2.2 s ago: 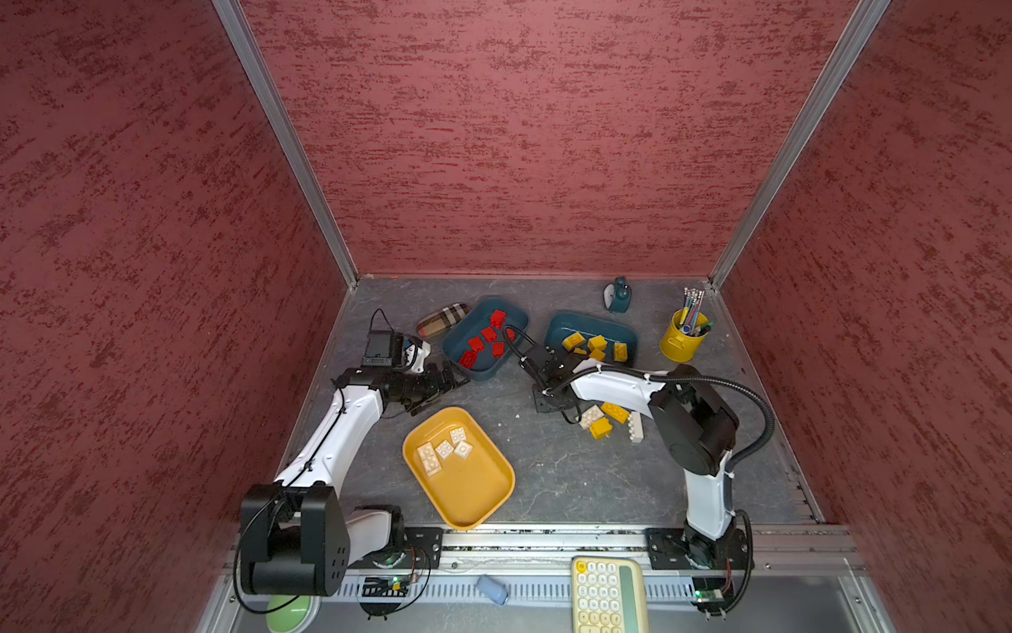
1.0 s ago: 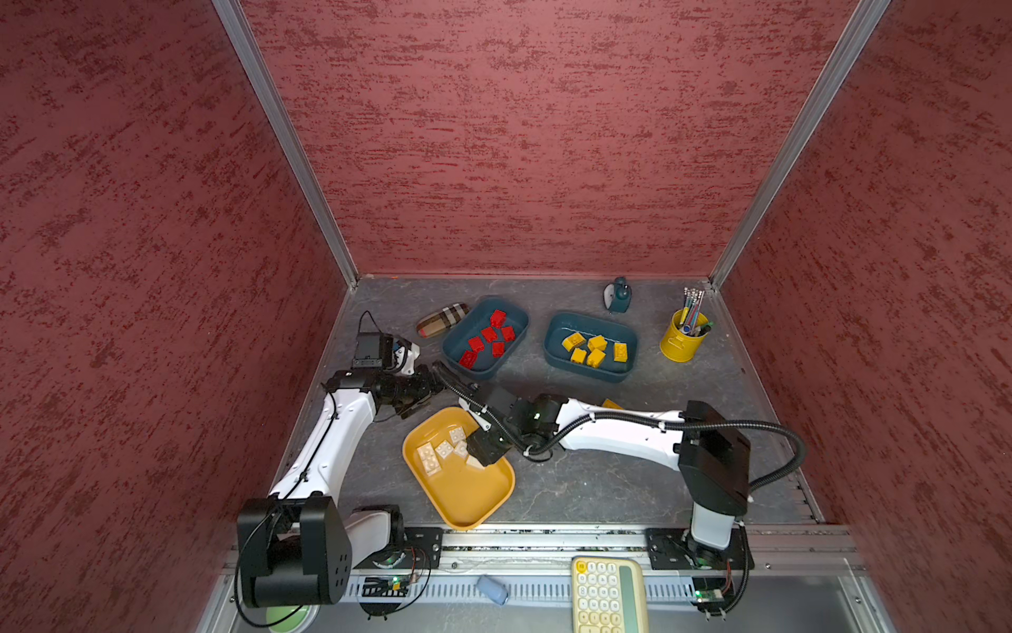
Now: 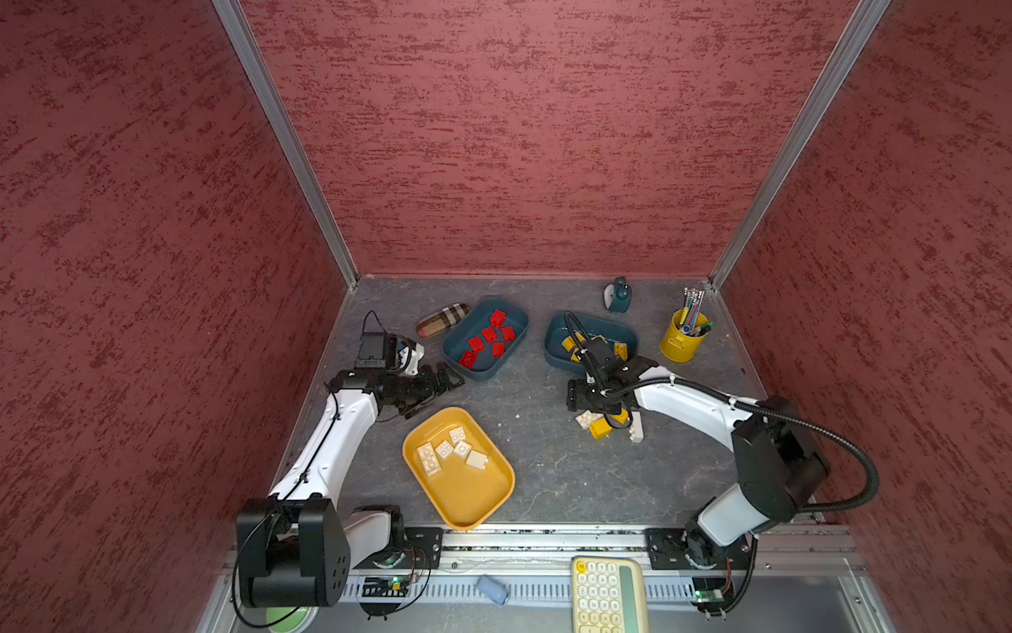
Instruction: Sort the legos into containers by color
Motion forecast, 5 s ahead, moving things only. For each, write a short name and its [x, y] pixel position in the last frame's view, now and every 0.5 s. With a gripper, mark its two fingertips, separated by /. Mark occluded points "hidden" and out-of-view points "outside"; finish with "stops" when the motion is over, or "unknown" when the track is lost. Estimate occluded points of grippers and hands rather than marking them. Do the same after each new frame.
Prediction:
long white lego brick: [590, 418] [590, 421] [590, 421] hidden [585, 418] [579, 415] [512, 424] [458, 457] [455, 476] stops
robot's right gripper: [568, 403]/[596, 406] [572, 419]/[600, 423] [570, 416]/[600, 414] [586, 425]/[604, 399] [585, 431]/[595, 413] [582, 425]/[587, 417] [513, 440]/[516, 429] [460, 468]/[463, 455] [480, 454]/[491, 429] [558, 421]/[588, 421] [595, 424]/[621, 451]

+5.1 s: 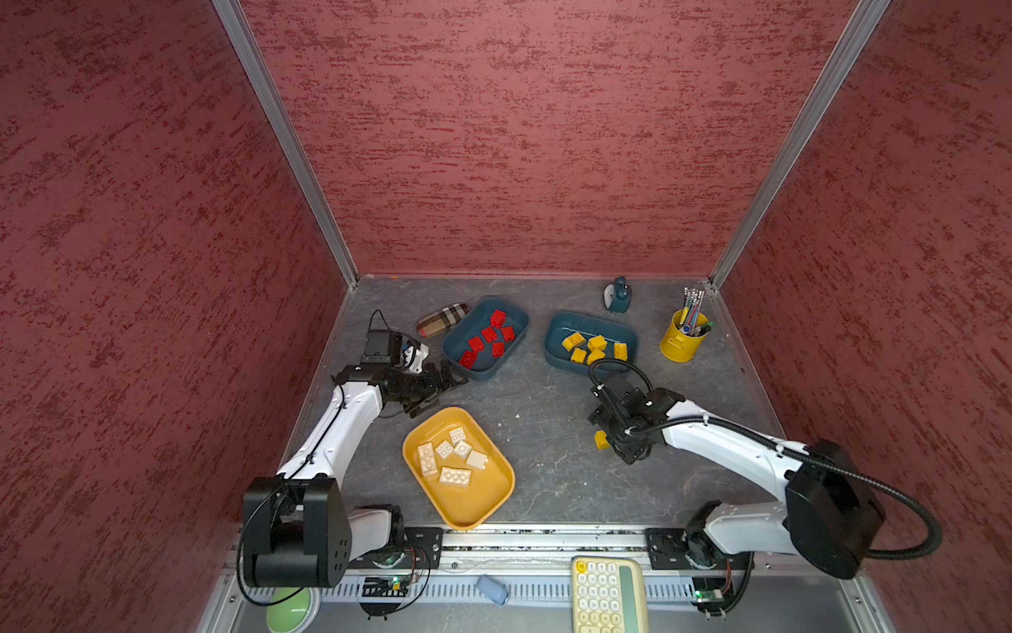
square yellow lego brick: [606, 438] [601, 438] [579, 427] [508, 422] hidden hidden hidden hidden hidden hidden hidden
long yellow lego brick: hidden hidden hidden hidden [615, 411] [615, 411] [615, 411] [615, 411] [616, 412] [612, 408] [595, 384]
robot's right gripper: [597, 422]/[620, 449] [598, 432]/[610, 445] [575, 407]/[586, 413] [501, 432]/[512, 427] [548, 393]/[559, 388] [602, 334]/[613, 332] [604, 348]/[622, 345] [594, 372]/[618, 368] [604, 413]/[625, 402] [607, 414]/[616, 407] [580, 360]/[588, 355]

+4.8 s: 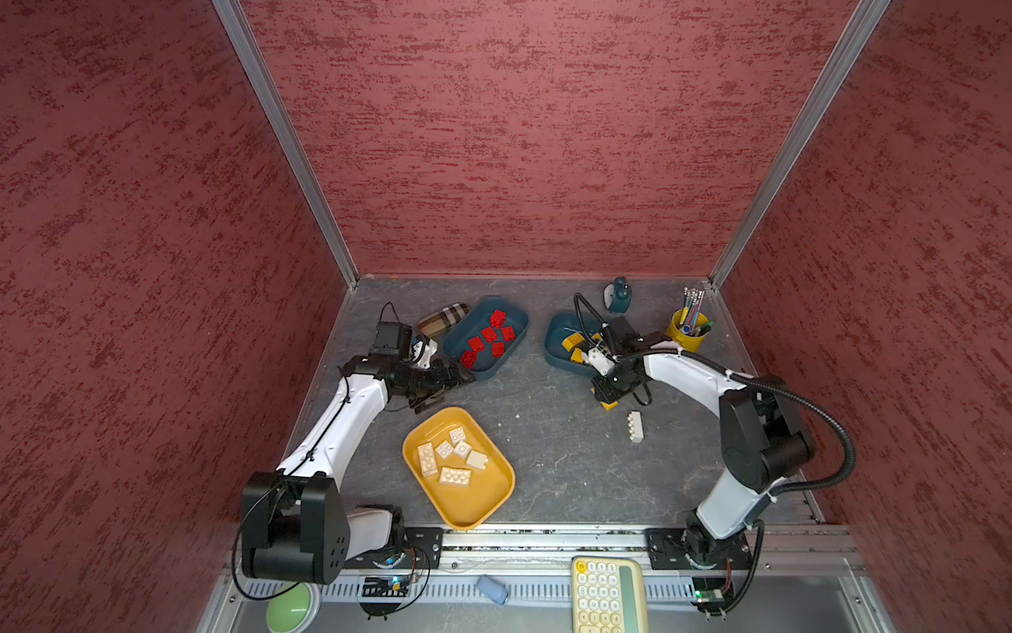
long yellow lego brick: [606, 400] [580, 360] [561, 345] stops
long white lego brick: [636, 426] [636, 426] [636, 426] [636, 426] [636, 426] [636, 426] [626, 433] [569, 452] [513, 471] [483, 483] [492, 484]
robot's left gripper: [445, 398]/[474, 379] [448, 394]/[477, 376] [448, 393]/[477, 375] [450, 394]/[479, 376] [452, 392]/[481, 375] [453, 393]/[482, 375] [453, 391]/[482, 374] [453, 392]/[481, 375] [442, 390]/[470, 370] [440, 397]/[468, 377] [424, 393]/[456, 374]
robot's right gripper: [597, 398]/[606, 393] [565, 337]/[573, 332] [571, 346]/[591, 338] [608, 396]/[632, 383] [616, 404]/[645, 403] [629, 435]/[647, 440] [630, 421]/[639, 423] [597, 398]/[605, 398] [493, 441]/[500, 437] [471, 480]/[486, 468] [534, 394]/[563, 384]

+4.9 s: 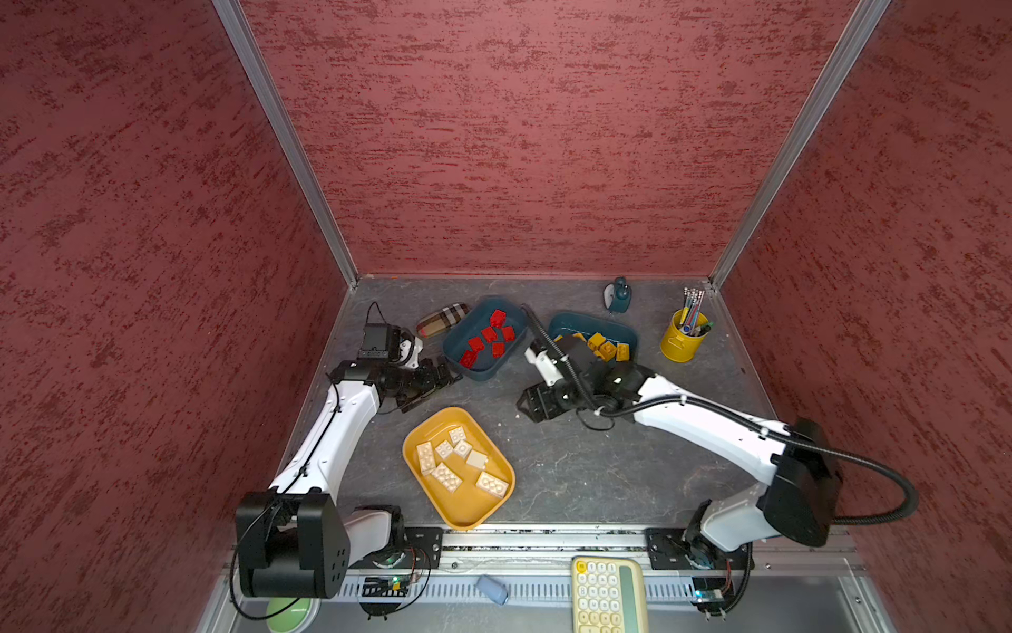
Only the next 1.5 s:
robot's left gripper: [429, 395]/[460, 376] [389, 373]/[427, 359] [392, 362]/[428, 357] [401, 350]/[437, 350]
robot's right gripper: [518, 407]/[543, 396] [625, 363]/[663, 363] [646, 364]/[684, 366] [653, 357]/[691, 360]

